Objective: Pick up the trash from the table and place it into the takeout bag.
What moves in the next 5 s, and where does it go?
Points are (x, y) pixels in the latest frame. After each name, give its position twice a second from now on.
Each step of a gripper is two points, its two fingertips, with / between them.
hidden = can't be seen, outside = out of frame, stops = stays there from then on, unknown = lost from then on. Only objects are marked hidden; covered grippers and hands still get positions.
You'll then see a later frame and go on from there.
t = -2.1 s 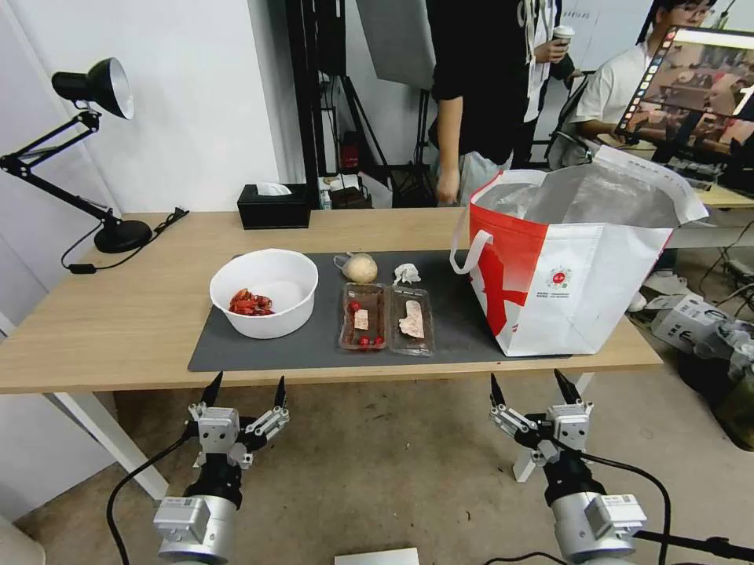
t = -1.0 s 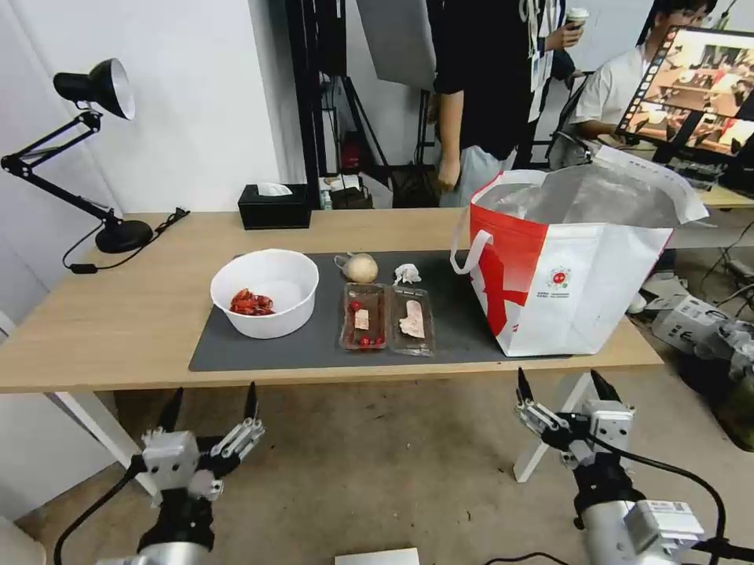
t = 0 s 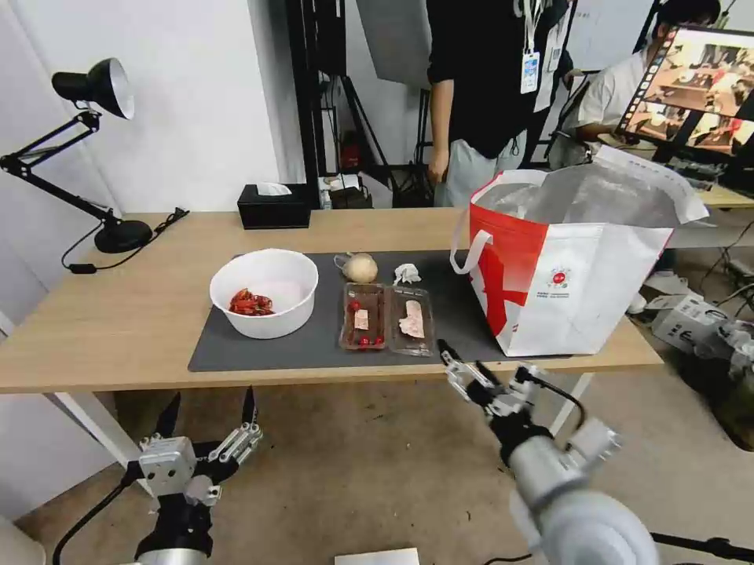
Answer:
clear plastic food box: (386, 319) (386, 319) (386, 319) (386, 319) (386, 319) (386, 319) (387, 317) (387, 313) (380, 307) (365, 305) (365, 308)
robot's right gripper: (474, 364)/(439, 341) (429, 352)/(411, 315) (411, 356)/(402, 311) (399, 360)/(393, 314) (396, 360)/(390, 315) (399, 356)/(394, 311) (400, 351)/(396, 306) (403, 342)/(394, 300) (404, 326)/(378, 295) (391, 322)/(357, 299) (410, 319)/(373, 299)

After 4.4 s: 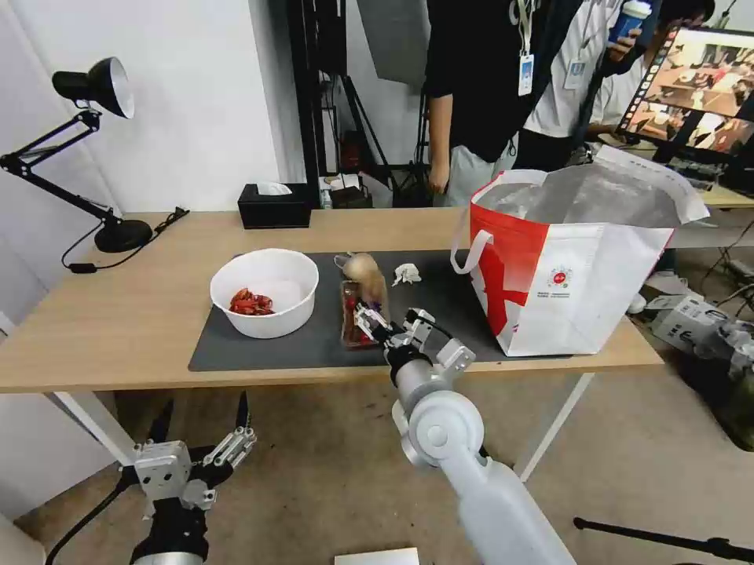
robot's left gripper: (168, 405)/(244, 394) (168, 404)/(244, 393) (198, 400)/(265, 389) (254, 370)/(311, 362) (292, 351)/(343, 341) (327, 325)/(372, 315) (327, 312)/(370, 302) (324, 311)/(367, 304) stops
robot's right gripper: (392, 324)/(358, 299) (405, 321)/(368, 299) (431, 295)/(392, 283) (419, 269)/(401, 267) (373, 264)/(373, 264) (380, 274)/(380, 274) (376, 286)/(375, 286) (373, 283)/(373, 283) (376, 283)/(376, 283) stops

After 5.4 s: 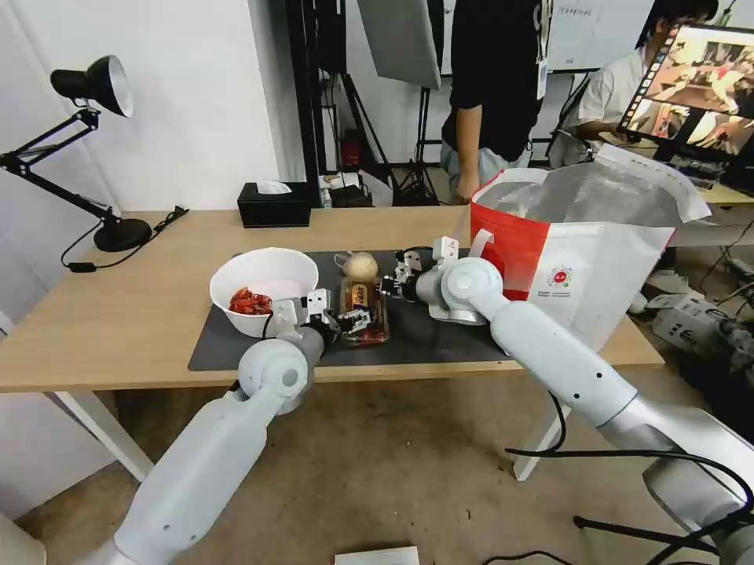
clear plastic food box: (364, 311) (364, 311) (370, 310) (370, 310) (365, 300) (359, 285) (378, 220) (477, 136) (562, 103) (569, 109) hidden
robot's left gripper: (330, 312)/(371, 306) (340, 314)/(372, 310) (356, 313)/(369, 312) (362, 312)/(362, 312) (354, 306)/(354, 306) (352, 288)/(352, 288) (356, 221)/(356, 221) (475, 135)/(475, 135) (579, 108)/(579, 108) (549, 137)/(549, 137) (530, 138)/(557, 153)
robot's right gripper: (374, 289)/(374, 289) (374, 289)/(374, 289) (374, 290)/(374, 290) (377, 286)/(377, 286) (404, 260)/(393, 259) (462, 294)/(427, 303) (459, 343)/(415, 368) (452, 370)/(408, 393) (453, 362)/(408, 384) (453, 357)/(408, 379) (458, 352)/(412, 373)

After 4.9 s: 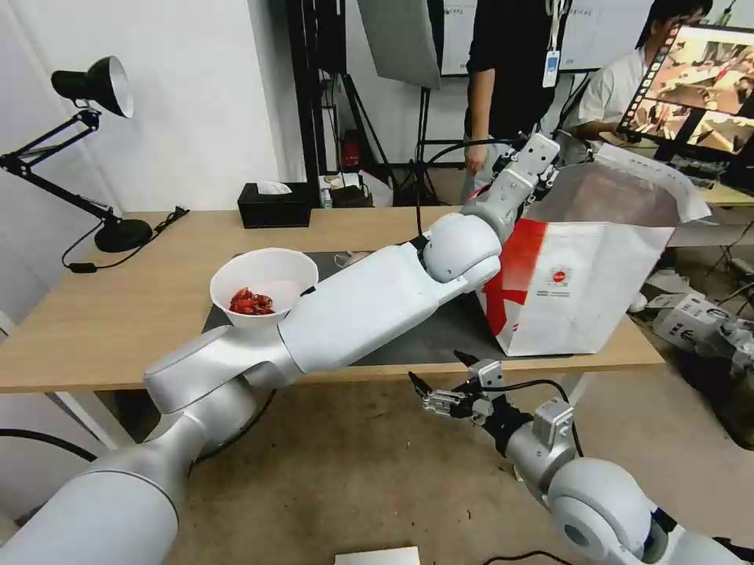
robot's left gripper: (537, 138)/(558, 152) (411, 143)/(467, 145) (250, 190)/(308, 191) (113, 280)/(193, 278) (130, 347)/(208, 344) (122, 368)/(201, 359) (147, 385)/(220, 375) (149, 394)/(220, 382) (144, 370)/(218, 360) (146, 364)/(219, 355) (143, 362)/(217, 352)
robot's right gripper: (457, 353)/(411, 374) (454, 319)/(407, 340) (468, 298)/(419, 318) (531, 304)/(473, 327) (575, 344)/(508, 358) (578, 359)/(510, 370) (569, 366)/(502, 377) (565, 364)/(498, 375) (531, 340)/(475, 349) (482, 298)/(436, 308) (440, 274)/(397, 282)

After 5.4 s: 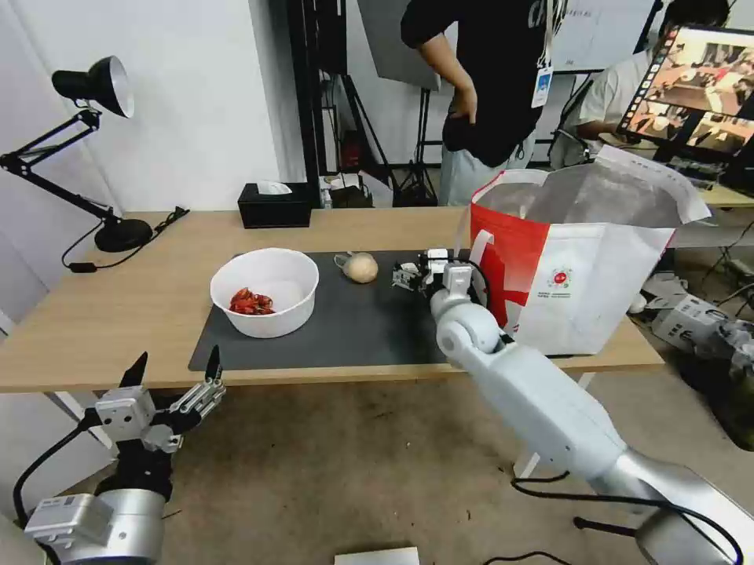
crumpled white tissue: (406, 274) (405, 274) (405, 266) (411, 229) (416, 193) (421, 164) hidden hidden hidden hidden hidden
robot's right gripper: (439, 262)/(397, 263) (426, 267)/(392, 265) (411, 268)/(399, 267) (407, 265)/(407, 265) (355, 199)/(355, 199) (464, 150)/(464, 149) (572, 177)/(552, 173) (512, 206)/(460, 214) (538, 304)/(482, 323) (582, 351)/(517, 369) (578, 354)/(513, 369)

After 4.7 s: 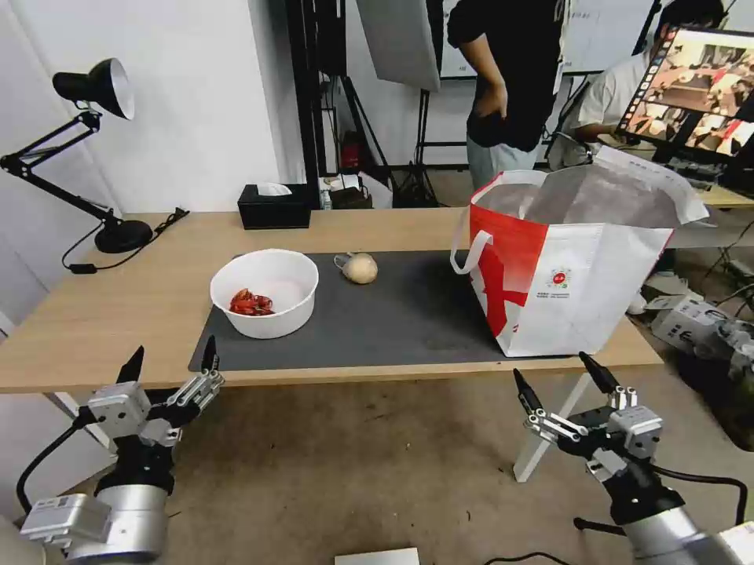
round beige onion: (359, 267) (359, 267) (359, 267) (359, 267) (359, 267) (359, 267) (356, 267) (354, 266) (379, 250) (441, 215) (504, 180)
robot's left gripper: (139, 352)/(212, 339) (142, 354)/(215, 340) (143, 355)/(216, 341) (143, 359)/(216, 346) (136, 371)/(212, 358) (138, 370)/(214, 359) (138, 367)/(214, 356) (134, 367)/(211, 355) (134, 367)/(211, 355) (133, 361)/(210, 349) (129, 354)/(205, 340)
robot's right gripper: (585, 356)/(519, 372) (577, 354)/(512, 367) (574, 348)/(509, 360) (489, 295)/(441, 308) (413, 260)/(371, 270) (392, 259)/(353, 265) (379, 264)/(345, 268) (367, 262)/(347, 265) (367, 257)/(365, 257) (368, 196)/(366, 196) (456, 131)/(454, 131)

